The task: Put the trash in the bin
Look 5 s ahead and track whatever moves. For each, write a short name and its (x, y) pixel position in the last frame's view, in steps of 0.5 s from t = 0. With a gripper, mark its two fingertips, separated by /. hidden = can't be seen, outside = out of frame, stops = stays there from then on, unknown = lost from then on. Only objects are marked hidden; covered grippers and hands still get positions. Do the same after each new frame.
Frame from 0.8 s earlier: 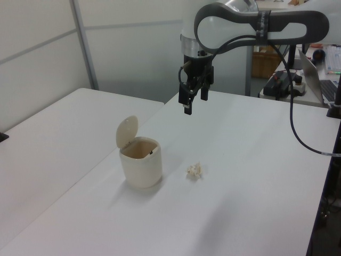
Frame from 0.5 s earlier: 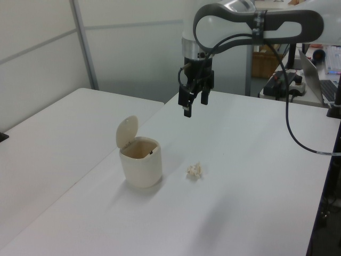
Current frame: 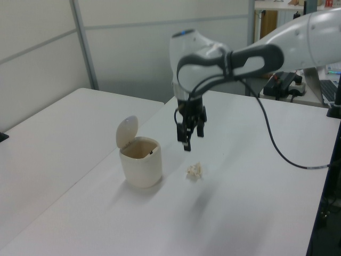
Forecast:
crumpled white paper: (194, 171) (194, 171) (194, 167) (186, 153) (164, 134) (143, 139) hidden hidden hidden hidden hidden
gripper: (201, 137)/(188, 150) (207, 157)/(195, 171) (201, 163)/(192, 174) (192, 155)/(187, 160) (168, 130)/(162, 134) (146, 129)/(138, 135) (155, 134)/(140, 144) (185, 119)/(171, 131) (201, 101)/(186, 114) (199, 98)/(184, 111) (200, 98)/(186, 110)

